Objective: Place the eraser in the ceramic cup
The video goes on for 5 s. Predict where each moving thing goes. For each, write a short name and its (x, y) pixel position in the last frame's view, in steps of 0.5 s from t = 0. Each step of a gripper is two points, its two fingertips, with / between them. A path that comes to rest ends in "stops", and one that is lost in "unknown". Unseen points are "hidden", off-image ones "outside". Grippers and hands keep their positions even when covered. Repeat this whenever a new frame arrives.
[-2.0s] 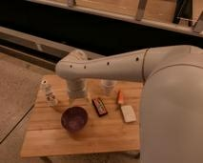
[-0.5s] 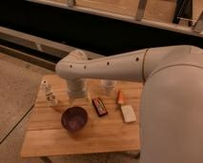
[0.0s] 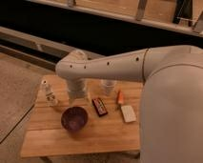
black eraser with red label: (100, 107) (100, 107) (100, 107) (100, 107) (100, 107) (100, 107) (100, 107) (100, 107) (100, 107) (100, 105) (98, 101)
robot's right gripper: (72, 107)/(92, 105) (73, 107)/(93, 105) (85, 108)/(102, 101) (93, 105)/(108, 98) (93, 109)/(107, 102) (93, 111)/(108, 105) (94, 111)/(108, 106) (95, 112)/(110, 107) (97, 113)/(107, 109) (102, 110)/(103, 109) (99, 105)/(100, 104)

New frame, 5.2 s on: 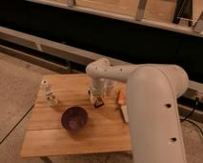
black eraser with red label: (96, 98) (97, 93) (98, 88) (99, 82) (103, 80) (107, 77) (109, 77) (109, 77) (108, 79) stops
robot's right gripper: (97, 102)/(98, 102) (94, 95)/(95, 94) (97, 88)/(99, 88) (100, 85)/(102, 85) (103, 81)/(104, 81) (108, 79)/(110, 79) (111, 79)/(112, 79) (109, 78)/(110, 78) (107, 77)/(108, 77) (108, 81)/(109, 81) (108, 80)/(109, 80)

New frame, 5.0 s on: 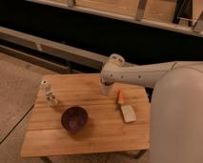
robot's right gripper: (108, 80)/(109, 80) (108, 80)/(109, 80) (107, 80)/(111, 79) (101, 81)/(116, 78) stops

